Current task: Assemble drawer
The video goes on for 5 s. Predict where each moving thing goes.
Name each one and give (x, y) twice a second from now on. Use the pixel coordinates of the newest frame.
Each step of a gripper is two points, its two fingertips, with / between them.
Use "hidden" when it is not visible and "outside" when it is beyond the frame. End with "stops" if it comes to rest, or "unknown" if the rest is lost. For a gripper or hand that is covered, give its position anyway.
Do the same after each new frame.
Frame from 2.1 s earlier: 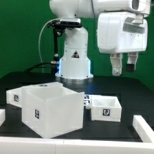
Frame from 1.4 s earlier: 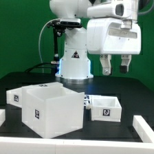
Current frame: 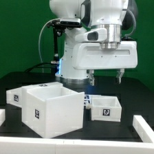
small white drawer with knob: (105, 108) (105, 108) (108, 108) (112, 107) (113, 105) (114, 104) stops
gripper: (96, 85)/(115, 84) (86, 100)/(106, 99) (85, 106)/(103, 104) (93, 105)/(97, 105) (98, 101)/(99, 101) (98, 101)/(99, 101) (89, 93)/(104, 92) (83, 80)/(103, 79) (75, 71)/(96, 70) (74, 71)/(96, 70) (71, 85)/(93, 83)

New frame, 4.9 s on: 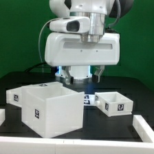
gripper: (72, 83)/(93, 82) (66, 87)/(88, 86) (72, 85)/(93, 86) (65, 86)/(85, 86) (48, 82)/(69, 85) (54, 79)/(75, 81) (43, 79)/(65, 82) (73, 74)/(96, 71) (67, 80)/(87, 76) (61, 84)/(82, 80) (55, 96)/(75, 92)

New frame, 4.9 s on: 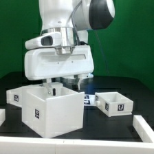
large white drawer housing: (52, 109) (52, 109) (50, 109) (48, 108) (48, 108) (68, 91) (73, 86) (79, 85) (81, 85) (78, 87) (75, 91)
gripper: (54, 95)/(73, 92) (55, 99)/(75, 95) (55, 101)/(71, 98) (62, 100)/(64, 99) (62, 99)/(63, 99) (82, 83)/(83, 83) (89, 83)/(90, 83) (99, 81)/(100, 81) (102, 81)/(103, 82) (102, 86)/(103, 86) (95, 90)/(96, 90)

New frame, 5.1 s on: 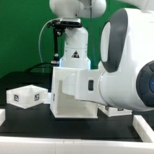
large white drawer housing: (75, 93) (72, 96) (74, 98) (74, 98) (74, 98) (74, 98) (74, 98) (74, 98) (74, 98) (74, 99) (75, 105)
gripper: (95, 90)/(96, 90) (92, 94)/(93, 95) (90, 95)/(95, 96) (84, 100)/(104, 99) (89, 95)/(114, 93) (67, 68)/(93, 68) (46, 61)/(72, 61) (42, 82)/(66, 81) (42, 87)/(66, 86) (50, 86)/(59, 86) (53, 87)/(55, 87)

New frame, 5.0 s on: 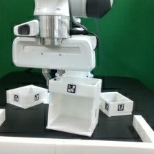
large white drawer housing: (75, 105) (86, 109) (103, 113) (120, 115) (130, 116) stops
gripper: (53, 87)/(55, 87) (58, 88)/(59, 88) (87, 91)/(87, 91) (109, 92)/(109, 92) (115, 92)/(115, 93) (114, 91)/(117, 94) (112, 82)/(118, 88) (105, 67)/(109, 71) (85, 65)/(92, 68) (81, 67)/(94, 69) (65, 72)/(85, 72)

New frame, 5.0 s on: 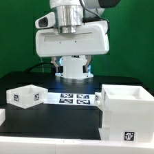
gripper: (65, 72)/(85, 72) (65, 72)/(85, 72) (56, 74)/(78, 73) (39, 80)/(62, 77) (34, 80)/(53, 77) (31, 80)/(49, 76) (30, 73)/(44, 69) (30, 72)/(44, 68) (23, 70)/(39, 67) (17, 75)/(33, 71) (9, 84)/(25, 80)

